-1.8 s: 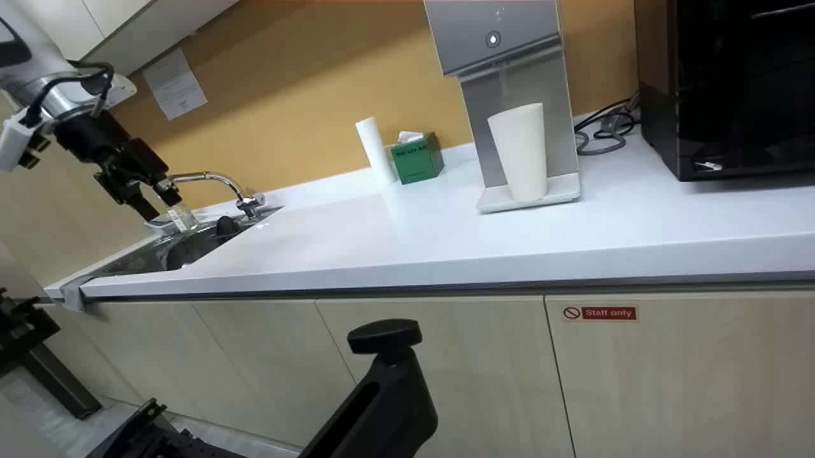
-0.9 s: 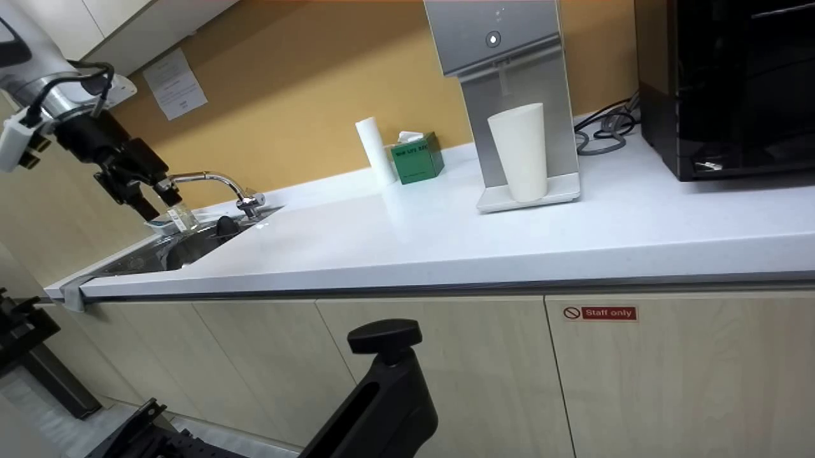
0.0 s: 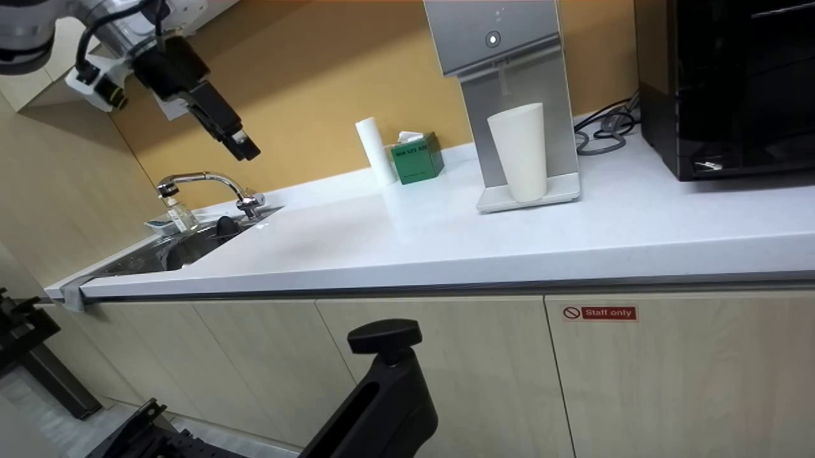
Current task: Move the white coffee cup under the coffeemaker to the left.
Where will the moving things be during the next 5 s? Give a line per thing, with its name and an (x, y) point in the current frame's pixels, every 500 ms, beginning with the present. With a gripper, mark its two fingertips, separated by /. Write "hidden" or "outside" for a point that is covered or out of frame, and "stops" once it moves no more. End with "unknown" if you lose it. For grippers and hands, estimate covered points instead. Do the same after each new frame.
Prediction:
black robot gripper: (242, 158)/(255, 154) (252, 149)/(262, 147) (303, 139)/(318, 135) (357, 129)/(378, 123) (401, 125)/(425, 119) (420, 141)/(449, 139) (439, 147)/(472, 149) (450, 141)/(487, 143) (464, 154)/(504, 160) (467, 163)/(507, 169) (469, 167)/(508, 172)

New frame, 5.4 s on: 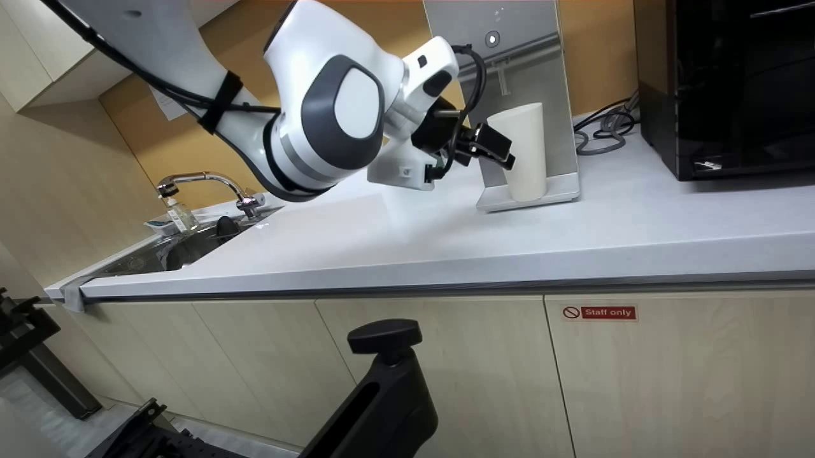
white coffee cup: (520, 151) (520, 151) (520, 151) (520, 152) (520, 153) (520, 154) (503, 169) (453, 193) (404, 200) (391, 198) (400, 194)
black robot gripper: (472, 162)/(512, 165) (484, 161)/(522, 166) (495, 161)/(533, 166) (504, 161)/(540, 167) (508, 163)/(541, 169) (512, 165)/(542, 171) (498, 180)/(525, 186) (451, 203)/(474, 209) (404, 208)/(423, 213) (393, 206)/(410, 210) (399, 207)/(423, 216)

